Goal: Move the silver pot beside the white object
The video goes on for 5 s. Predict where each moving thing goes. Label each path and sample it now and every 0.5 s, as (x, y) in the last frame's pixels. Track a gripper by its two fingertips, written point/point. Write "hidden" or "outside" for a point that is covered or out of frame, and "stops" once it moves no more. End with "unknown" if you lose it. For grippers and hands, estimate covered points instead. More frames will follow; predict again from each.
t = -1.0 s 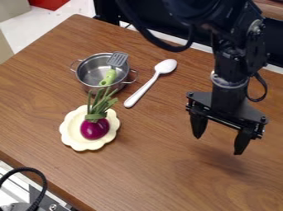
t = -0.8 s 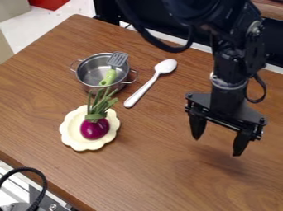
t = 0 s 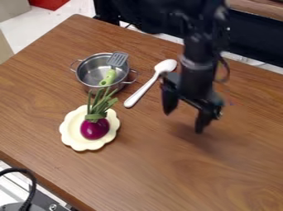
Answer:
silver pot: (103, 74) (103, 74) (103, 74) (103, 74) (103, 74) (107, 76) (109, 79) (121, 87) (140, 99) (159, 111) (176, 123)
green-handled grey spatula: (114, 69) (114, 69) (114, 69) (114, 69) (114, 69) (120, 73) (121, 76) (129, 82) (139, 90) (151, 98) (168, 106)
black robot gripper: (167, 114)/(199, 133) (133, 79)/(160, 95) (115, 68)/(139, 80) (116, 75)/(141, 88) (117, 82)/(142, 95) (120, 89)/(137, 98) (122, 94)/(139, 103) (136, 101)/(152, 109) (159, 109)/(174, 116) (180, 119)/(195, 126) (196, 138)/(214, 151)

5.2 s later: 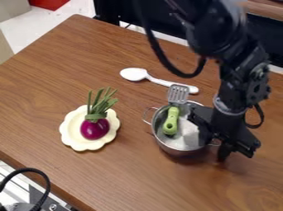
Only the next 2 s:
green-handled grey spatula: (175, 109) (179, 109) (189, 111) (197, 116) (202, 118)
black robot gripper: (203, 146)/(221, 160) (198, 149)/(222, 169) (188, 149)/(220, 171) (182, 137)/(216, 156) (180, 121)/(214, 140)

